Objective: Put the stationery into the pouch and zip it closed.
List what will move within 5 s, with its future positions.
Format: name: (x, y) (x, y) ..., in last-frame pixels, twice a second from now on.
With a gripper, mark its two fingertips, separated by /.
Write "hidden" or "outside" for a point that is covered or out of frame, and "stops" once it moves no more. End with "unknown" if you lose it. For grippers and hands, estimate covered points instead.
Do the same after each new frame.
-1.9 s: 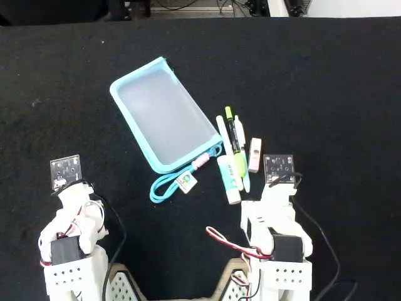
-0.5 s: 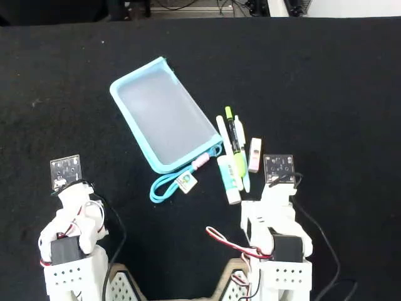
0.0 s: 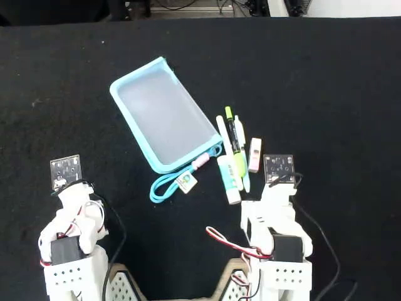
left gripper: (76, 204)/(81, 203) (76, 204)/(81, 203) (78, 204)/(83, 203) (88, 203)/(93, 203) (59, 183)/(64, 182) (73, 130)/(78, 130) (81, 134)/(86, 134) (90, 138)/(94, 138) (98, 141)/(102, 141) (77, 143)/(82, 143) (66, 145)/(77, 140)
right gripper: (267, 208)/(272, 208) (267, 208)/(272, 208) (266, 203)/(271, 203) (259, 178)/(265, 177) (258, 177)/(263, 176) (258, 177)/(263, 176) (262, 166)/(268, 164) (266, 154)/(273, 152) (271, 142)/(278, 140) (215, 168)/(224, 161) (180, 190)/(191, 176)

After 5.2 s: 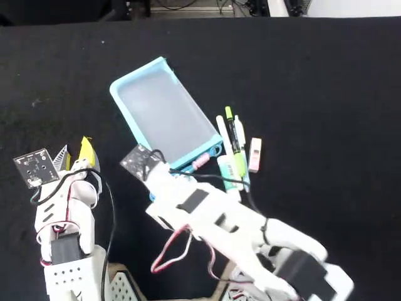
translucent blue zipper pouch: (165, 115) (165, 115) (165, 115) (165, 115) (165, 115) (165, 115) (165, 115) (165, 118) (163, 125) (169, 147) (165, 151)
right gripper: (177, 196)/(190, 179) (177, 193)/(190, 176) (179, 183)/(185, 177) (196, 182)/(201, 176) (218, 175)/(227, 167) (215, 172)/(229, 161) (207, 170)/(225, 162) (213, 169)/(224, 164) (226, 169)/(232, 166) (217, 200)/(223, 195) (199, 214)/(207, 206)

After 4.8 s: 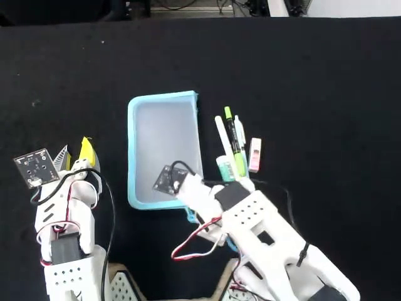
translucent blue zipper pouch: (165, 151) (165, 151) (165, 150) (164, 148) (164, 147) (164, 146) (164, 146) (163, 145) (163, 145) (158, 141) (145, 129)
left gripper: (66, 145)/(85, 137) (66, 145)/(85, 137) (66, 145)/(85, 137) (66, 145)/(85, 137) (66, 145)/(85, 137) (66, 145)/(85, 137) (66, 145)/(85, 137) (73, 144)/(92, 137) (85, 143)/(104, 137) (96, 143)/(115, 139) (105, 145)/(124, 143)
right gripper: (202, 215)/(208, 209) (194, 213)/(205, 201) (200, 218)/(206, 211) (209, 213)/(214, 208) (214, 210)/(219, 204) (213, 210)/(218, 204) (211, 210)/(217, 204) (210, 208)/(216, 202) (208, 205)/(215, 199) (197, 195)/(203, 189) (172, 174)/(178, 168)

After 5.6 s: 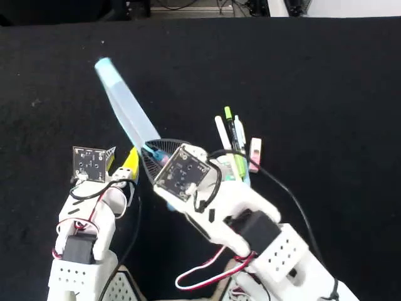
translucent blue zipper pouch: (130, 115) (130, 113) (130, 112) (129, 118) (127, 120) (128, 123) (127, 126) (121, 130) (118, 133) (117, 134) (120, 132)
left gripper: (115, 147)/(135, 147) (121, 149)/(140, 151) (127, 151)/(146, 154) (119, 154)/(139, 156) (101, 156)/(121, 156) (101, 156)/(121, 155) stops
right gripper: (142, 149)/(147, 143) (145, 153)/(150, 147) (148, 157)/(152, 151) (152, 173)/(157, 167) (149, 176)/(154, 170) (157, 181)/(162, 176) (161, 187)/(166, 181) (159, 175)/(164, 169) (160, 185)/(165, 179) (163, 188)/(168, 183) (170, 182)/(175, 176)

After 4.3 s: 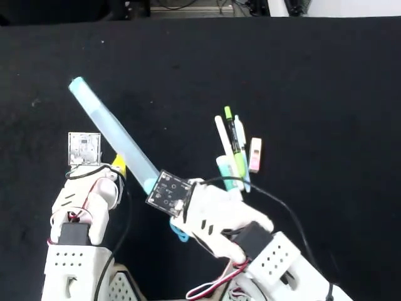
left gripper: (101, 152)/(120, 152) (100, 153)/(119, 152) (98, 154)/(118, 153) (94, 149)/(115, 148) (90, 145)/(112, 144) (107, 155)/(128, 162) (127, 163)/(146, 178) (138, 166)/(156, 183) (144, 167)/(161, 185) (145, 169)/(161, 187) (147, 168)/(161, 186)
right gripper: (160, 191)/(165, 185) (167, 184)/(172, 179) (174, 179)/(179, 173) (171, 180)/(176, 174) (165, 183)/(170, 177) (164, 186)/(169, 181) stops

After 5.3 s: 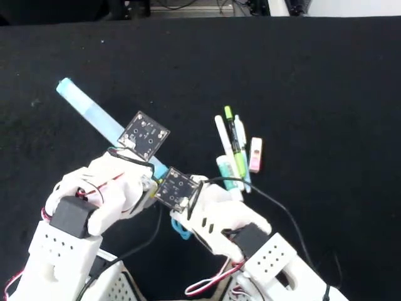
translucent blue zipper pouch: (113, 130) (115, 124) (143, 132) (140, 139) (137, 145) (140, 154) (149, 161) (141, 155) (137, 170) (136, 184) (133, 187)
left gripper: (148, 167)/(162, 181) (147, 163)/(154, 168) (93, 147)/(105, 150) (81, 141)/(97, 143) (69, 136)/(89, 136) (86, 139)/(107, 141) (123, 150)/(142, 157) (124, 160)/(142, 168) (103, 164)/(122, 168) (67, 157)/(90, 157) (38, 150)/(66, 149)
right gripper: (164, 186)/(169, 181) (165, 186)/(170, 181) (175, 179)/(180, 173) (164, 152)/(168, 146) (153, 126)/(157, 119) (139, 111)/(143, 103) (127, 112)/(131, 104) (118, 117)/(123, 109) (127, 153)/(131, 145) (134, 180)/(138, 172) (131, 187)/(135, 179)

